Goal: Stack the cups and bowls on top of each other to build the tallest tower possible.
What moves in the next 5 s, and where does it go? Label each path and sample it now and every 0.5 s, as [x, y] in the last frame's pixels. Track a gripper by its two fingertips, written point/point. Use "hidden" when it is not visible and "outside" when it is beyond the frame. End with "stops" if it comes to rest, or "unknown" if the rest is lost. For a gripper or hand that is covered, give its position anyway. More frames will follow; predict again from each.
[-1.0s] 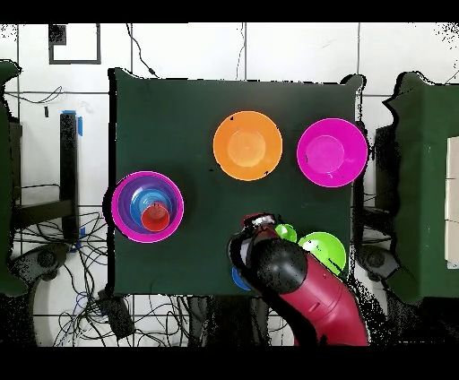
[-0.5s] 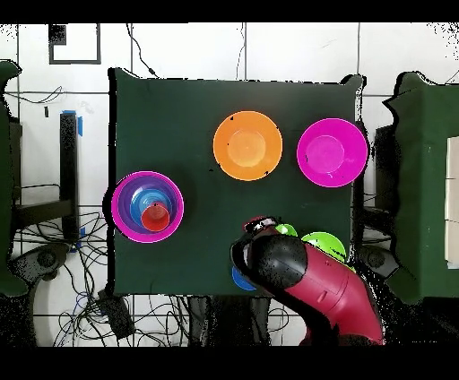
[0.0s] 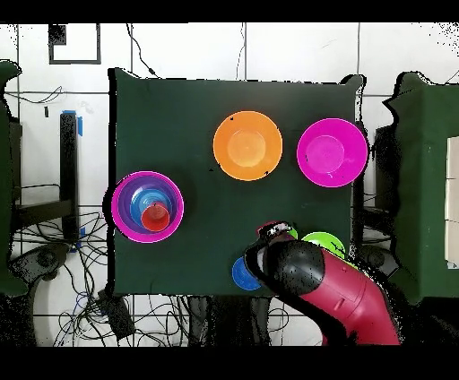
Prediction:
gripper: [279, 233]/[285, 248] [294, 233]/[300, 247] [288, 232]/[295, 245] [272, 241]/[279, 253] [259, 249]/[267, 261] [255, 251]/[262, 263] [250, 252]/[258, 264] [247, 255]/[254, 266] [245, 257]/[253, 268] [244, 259]/[251, 269] [242, 264]/[249, 274]

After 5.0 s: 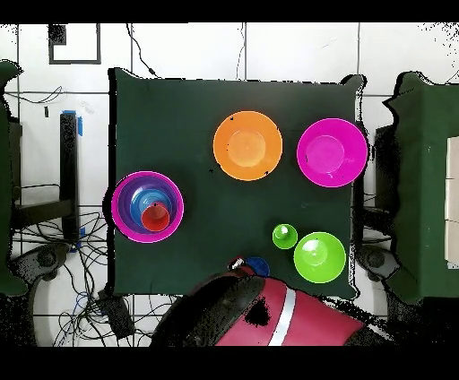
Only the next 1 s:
small blue cup: [252, 274] [253, 271] [260, 267]
gripper: [242, 264]/[249, 274] [243, 261]/[250, 271] [243, 254]/[250, 265]

